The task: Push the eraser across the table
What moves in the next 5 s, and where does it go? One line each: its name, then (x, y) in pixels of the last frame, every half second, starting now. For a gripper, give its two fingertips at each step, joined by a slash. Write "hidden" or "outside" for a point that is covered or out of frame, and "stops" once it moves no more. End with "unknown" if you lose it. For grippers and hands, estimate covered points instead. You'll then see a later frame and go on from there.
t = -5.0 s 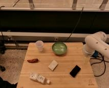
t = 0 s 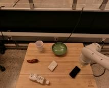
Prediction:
robot's right gripper: (80, 69)/(79, 63) (80, 68)/(79, 65) (80, 69)/(79, 66) (79, 70)/(79, 67) (79, 70)/(79, 68) (79, 71)/(79, 68) (79, 71)/(78, 69) (79, 70)/(79, 68) (79, 69)/(79, 66) (80, 69)/(80, 66) (80, 69)/(80, 67)

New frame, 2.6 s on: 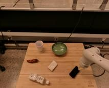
black rectangular eraser: (75, 72) (75, 72) (75, 72) (75, 72) (75, 72) (75, 72) (74, 73) (73, 73) (72, 74) (71, 74) (70, 75)
robot's right gripper: (79, 71)/(78, 68) (79, 71)/(78, 69) (79, 70)/(79, 67) (80, 69)/(79, 66) (80, 69)/(80, 66) (80, 69)/(79, 67) (79, 70)/(79, 67) (78, 70)/(78, 68) (77, 71)/(77, 69) (76, 72)/(75, 69) (75, 73)/(74, 70)

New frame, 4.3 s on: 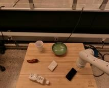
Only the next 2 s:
black rectangular eraser: (71, 74) (70, 75) (69, 76) (68, 77) (67, 78)
robot's right gripper: (77, 71)/(76, 69) (76, 72)/(75, 70) (74, 73)/(73, 70) (73, 74)/(72, 71) (71, 74)/(70, 72)

